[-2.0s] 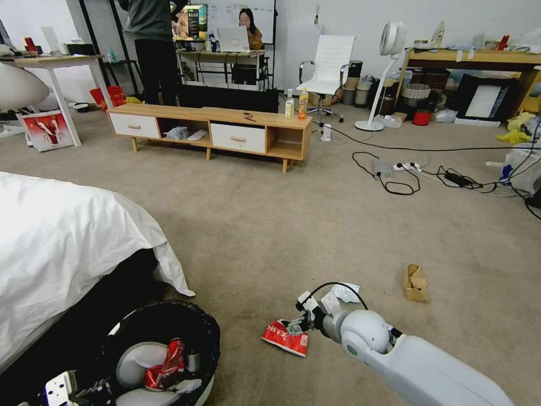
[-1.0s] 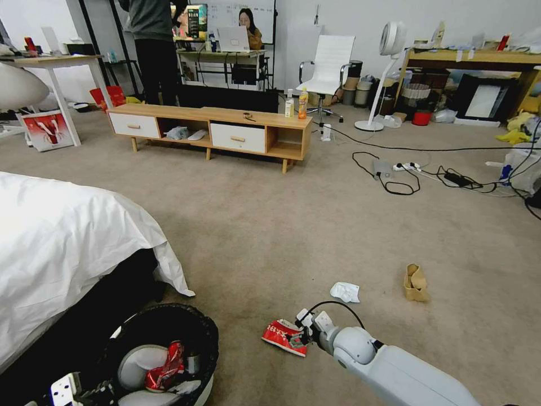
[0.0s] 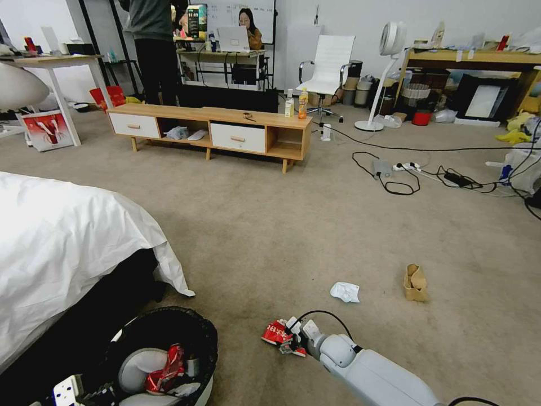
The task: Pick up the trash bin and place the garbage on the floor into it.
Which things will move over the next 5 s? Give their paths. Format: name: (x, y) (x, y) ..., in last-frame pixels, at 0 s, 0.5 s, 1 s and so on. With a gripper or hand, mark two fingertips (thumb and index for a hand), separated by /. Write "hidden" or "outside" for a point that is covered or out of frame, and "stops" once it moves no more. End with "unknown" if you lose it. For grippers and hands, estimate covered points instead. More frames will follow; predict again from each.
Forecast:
trash bin with black liner: (156, 367) (157, 368) (158, 369) (159, 368) (161, 367) (163, 362) (164, 349) (165, 335) (166, 334) stops
crushed red paper cup: (286, 338) (286, 338) (287, 338) (288, 339) (288, 342) (292, 318) (289, 272) (266, 236) (196, 249) (177, 274) (170, 301)
robot's left gripper: (112, 380)/(113, 380) (113, 382)/(114, 381) (113, 382)/(115, 381) (115, 381)/(116, 380) (118, 378)/(119, 377) (119, 376)/(120, 375) (122, 363)/(123, 362) (119, 342)/(120, 341) (121, 339)/(122, 339) stops
robot's right gripper: (296, 323)/(277, 343) (296, 326)/(277, 347) (298, 328)/(280, 349) (294, 331)/(286, 341) (291, 335)/(290, 335) (299, 321)/(299, 321) (302, 266)/(302, 266) (279, 219)/(279, 219) (204, 234)/(204, 234) (177, 272)/(177, 272) (177, 293)/(177, 293)

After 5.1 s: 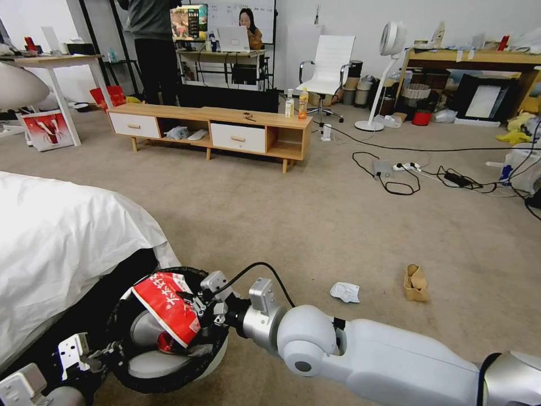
trash bin with black liner: (167, 331) (169, 331) (170, 330) (170, 330) (169, 332) (166, 336) (165, 339) (172, 337) (179, 335) stops
crushed red paper cup: (169, 306) (173, 316) (190, 327) (194, 331) (193, 332) (191, 335) (191, 339) (197, 338) (203, 336) stops
brown paper bag: (415, 283) (415, 283) (415, 283) (415, 283) hidden hidden (412, 282) (405, 279) (397, 277) (373, 269) (342, 260)
crumpled white tissue: (345, 293) (345, 293) (345, 293) (345, 293) (345, 293) (345, 293) (342, 292) (336, 290) (330, 289) (309, 286) (283, 282)
human hand: outside outside outside outside outside outside outside outside outside (481, 141)/(485, 145) (427, 132)/(430, 137)
robot's left gripper: (123, 337)/(125, 336) (125, 337)/(126, 337) (126, 337)/(127, 336) (127, 336)/(128, 336) (126, 337)/(128, 336) (120, 344)/(121, 344) (119, 350)/(120, 349) (133, 343)/(134, 343) (138, 340)/(139, 339) stops
robot's right gripper: (181, 296)/(180, 296) (184, 304)/(184, 304) (195, 302)/(182, 313) (207, 287)/(177, 314) (214, 241)/(177, 266) (359, 148)/(319, 152) (458, 179)/(402, 180) (482, 222)/(419, 221) (483, 238)/(421, 234) (484, 240)/(422, 236) (473, 241)/(414, 239)

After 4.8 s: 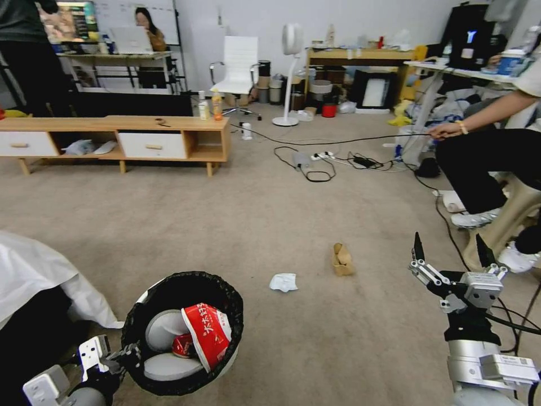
trash bin with black liner: (183, 333) (177, 332) (171, 333) (166, 333) (166, 333) (168, 333) (168, 333) (168, 334) (165, 335) (162, 336) (160, 338)
crushed red paper cup: (207, 335) (201, 334) (197, 334) (192, 333) (192, 334) (194, 334) (194, 334) (193, 334) (190, 336) (187, 337) (185, 339)
brown paper bag: (342, 260) (341, 260) (345, 271) (349, 282) (354, 296) (359, 310) (363, 324) (364, 329) stops
crumpled white tissue: (283, 282) (282, 282) (284, 296) (285, 309) (285, 326) (286, 344) (287, 360) (287, 367) stops
human hand: (429, 133)/(432, 137) (424, 132)/(428, 136) (432, 137)/(436, 141) (440, 141)/(445, 146) (449, 148)/(455, 153) (457, 155)/(466, 160) (467, 161)/(477, 166) stops
robot's left gripper: (139, 338)/(140, 338) (133, 339)/(134, 338) (127, 339)/(128, 338) (121, 340)/(122, 339) (123, 340)/(124, 340) (124, 341)/(125, 340) (124, 341)/(125, 340) (123, 341)/(125, 341) (119, 343)/(121, 343) (116, 346)/(117, 345) (117, 349)/(118, 348)
robot's right gripper: (479, 241)/(418, 237) (462, 244)/(405, 243) (457, 245)/(401, 244) (456, 245)/(400, 244) (457, 244)/(401, 244) (456, 244)/(400, 245) (455, 244)/(400, 244) (443, 243)/(391, 246) (394, 296)/(355, 295) (369, 326)/(334, 328) (378, 334)/(345, 335)

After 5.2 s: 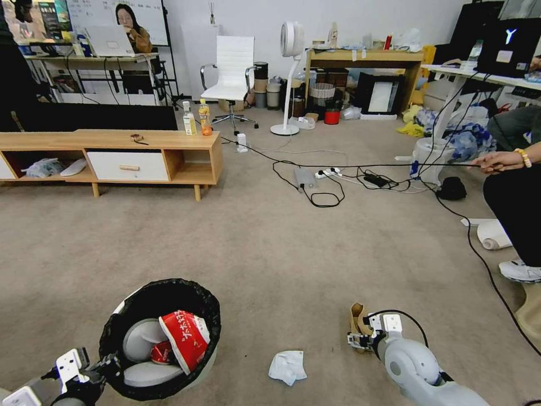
trash bin with black liner: (160, 339) (161, 342) (161, 342) (162, 342) (165, 343) (167, 341) (169, 339) (171, 336) (173, 334) (176, 333) (178, 333)
crushed red paper cup: (185, 340) (185, 343) (186, 343) (187, 343) (188, 343) (191, 342) (193, 340) (195, 338) (197, 335) (201, 335) (202, 336)
brown paper bag: (364, 329) (364, 329) (364, 329) (364, 329) (364, 329) (361, 327) (364, 313) (354, 281) (307, 222) (229, 208) (174, 248)
robot's left gripper: (117, 349)/(118, 349) (118, 352)/(119, 352) (119, 352)/(120, 351) (121, 352)/(122, 351) (123, 353)/(124, 352) (127, 352)/(128, 351) (128, 351)/(129, 350) (131, 347)/(131, 346) (131, 343)/(132, 342) (134, 341)/(135, 340) (136, 340)/(137, 340)
robot's right gripper: (381, 334)/(349, 335) (384, 334)/(354, 333) (375, 335)/(346, 333) (369, 337)/(341, 336) (365, 338)/(341, 337) (364, 339)/(355, 339) (362, 333)/(362, 333) (359, 296)/(359, 296) (309, 232)/(309, 232) (232, 210)/(232, 210) (180, 265)/(179, 265)

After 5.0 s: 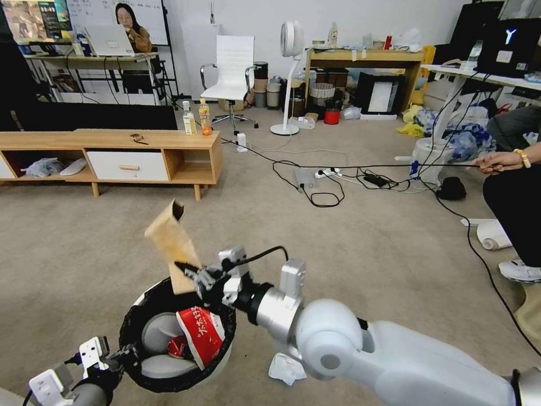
trash bin with black liner: (178, 333) (177, 332) (177, 330) (179, 330) (179, 329) (179, 330) (169, 334) (158, 337) (148, 340) (139, 343) (139, 343)
crushed red paper cup: (202, 336) (201, 335) (200, 334) (201, 333) (201, 332) (200, 332) (191, 337) (182, 339) (172, 341) (165, 343) (164, 344)
brown paper bag: (174, 248) (179, 278) (184, 292) (185, 304) (185, 313) (177, 343) (168, 346) (158, 349) (148, 351) (139, 354) (139, 354)
robot's left gripper: (136, 340)/(137, 340) (136, 339)/(137, 338) (136, 338)/(137, 337) (138, 338)/(139, 337) (138, 337)/(139, 336) (139, 338)/(140, 337) (131, 342)/(132, 341) (102, 351)/(103, 351) (95, 354)/(96, 353) stops
robot's right gripper: (180, 265)/(179, 265) (184, 294)/(183, 294) (190, 306)/(190, 306) (190, 318)/(190, 318) (201, 310)/(185, 321) (213, 296)/(178, 319) (235, 260)/(199, 280) (288, 213)/(253, 225) (300, 263)/(268, 279) (292, 306)/(262, 326) (300, 329)/(272, 347)

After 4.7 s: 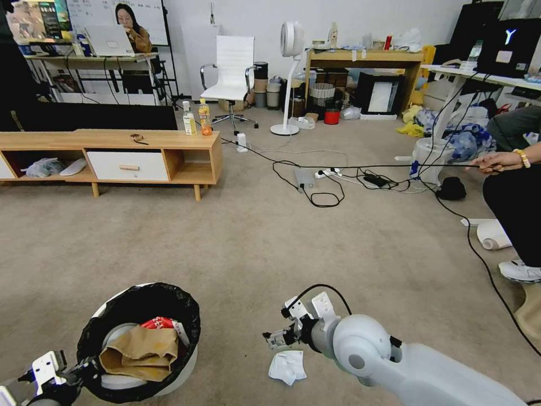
trash bin with black liner: (139, 343) (139, 343) (142, 344) (144, 344) (146, 343) (147, 343) (149, 343) (152, 344) (153, 344) stops
crushed red paper cup: (164, 343) (164, 345) (167, 346) (168, 345) (170, 345) (172, 345) (174, 345) (176, 346) (178, 345) stops
brown paper bag: (139, 354) (139, 354) (142, 355) (144, 355) (146, 354) (147, 354) (149, 354) (152, 355) (154, 355) stops
crumpled white tissue: (287, 367) (287, 367) (287, 367) (287, 367) (287, 367) (287, 367) (287, 367) (286, 368) (288, 367) (290, 365) (289, 344)
robot's left gripper: (95, 354)/(96, 353) (95, 355)/(96, 354) (99, 355)/(100, 355) (101, 355)/(102, 354) (103, 354)/(104, 353) (105, 354)/(106, 353) (107, 355)/(108, 354) (110, 355)/(111, 355) (112, 356)/(113, 355) (114, 354)/(116, 353) (115, 352)/(116, 352)
robot's right gripper: (293, 317)/(264, 336) (303, 332)/(276, 350) (311, 341)/(286, 357) (310, 345)/(286, 360) (301, 349)/(277, 364) (299, 351)/(276, 365) (292, 355)/(276, 365) (293, 362)/(279, 371) (293, 363)/(280, 372) (290, 366)/(288, 368) (289, 356)/(289, 356)

